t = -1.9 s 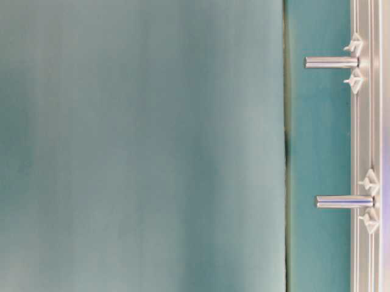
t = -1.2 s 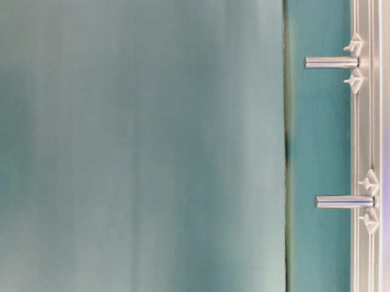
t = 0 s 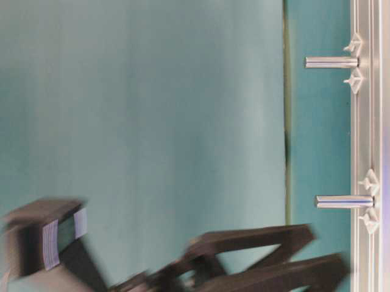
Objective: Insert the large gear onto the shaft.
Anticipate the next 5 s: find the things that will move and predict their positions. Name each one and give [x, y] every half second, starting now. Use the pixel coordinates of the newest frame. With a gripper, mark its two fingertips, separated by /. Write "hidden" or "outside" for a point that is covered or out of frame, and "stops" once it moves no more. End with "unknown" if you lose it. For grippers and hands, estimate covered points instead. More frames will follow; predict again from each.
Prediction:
robot's left gripper: [279, 219]/[308, 260] [388, 201]/outside [381, 195]/outside [389, 197]/outside outside outside outside outside outside outside [344, 163]/outside

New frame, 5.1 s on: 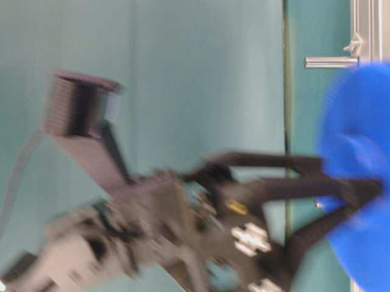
large blue gear: [377, 181] [267, 105] [291, 72] [311, 64] [311, 59] [311, 56] [310, 58] [308, 60] [308, 61] [302, 63] [296, 64]
robot's left gripper: [322, 149]/[369, 173] [223, 91]/[251, 103] [242, 58]/[274, 65] [263, 47]/[298, 51] [259, 44]/[292, 45] [263, 43]/[297, 44] [260, 49]/[292, 50] [259, 51]/[291, 53] [259, 52]/[289, 54] [246, 50]/[278, 49] [247, 44]/[278, 43]

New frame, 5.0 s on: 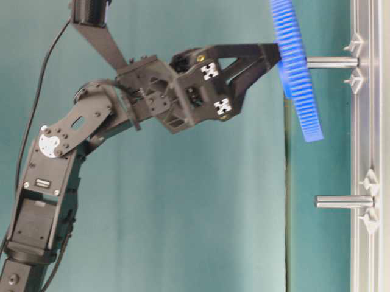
large blue gear: [296, 64] [307, 62] [307, 62] [346, 62] stops
robot's left gripper: [246, 44]/[277, 43] [259, 39]/[292, 37] [258, 41]/[290, 38] [243, 26]/[273, 20] [215, 42]/[241, 38] [183, 102]/[201, 107] [149, 145]/[160, 153] [153, 199]/[162, 217] [145, 236]/[152, 264] [148, 269]/outside outside

